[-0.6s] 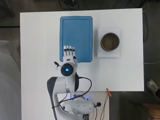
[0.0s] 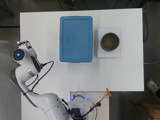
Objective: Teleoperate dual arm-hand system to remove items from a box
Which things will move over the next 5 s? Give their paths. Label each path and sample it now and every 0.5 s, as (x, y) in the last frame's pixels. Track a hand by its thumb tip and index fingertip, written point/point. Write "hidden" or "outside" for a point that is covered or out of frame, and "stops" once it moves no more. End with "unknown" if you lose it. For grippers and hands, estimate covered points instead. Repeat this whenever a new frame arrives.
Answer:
blue plastic lid: (76, 39) (76, 39) (76, 39) (76, 39) (76, 39) (76, 39) (75, 39) (75, 39) (75, 38) (76, 35) (80, 24)
five-fingered robot hand: (18, 62)/(18, 42) (40, 65)/(43, 47) (62, 67)/(68, 52) (68, 69)/(70, 53) (67, 65)/(68, 51) (71, 64)/(70, 53) (60, 62)/(59, 48) (67, 64)/(66, 51) (63, 63)/(62, 51) (65, 59)/(66, 47) (67, 52)/(69, 42)

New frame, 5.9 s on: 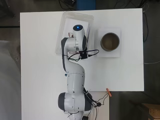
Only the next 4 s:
red and white snack packet: (73, 37) hidden hidden (94, 37) hidden hidden hidden (110, 43) (110, 43)
five-fingered robot hand: (70, 40)/(74, 32) (69, 39)/(72, 32) (68, 38)/(70, 32) (80, 39)/(81, 32) (103, 38)/(106, 31) (109, 41)/(112, 33) (107, 41)/(112, 33) (97, 36)/(101, 20) (62, 43)/(67, 23)

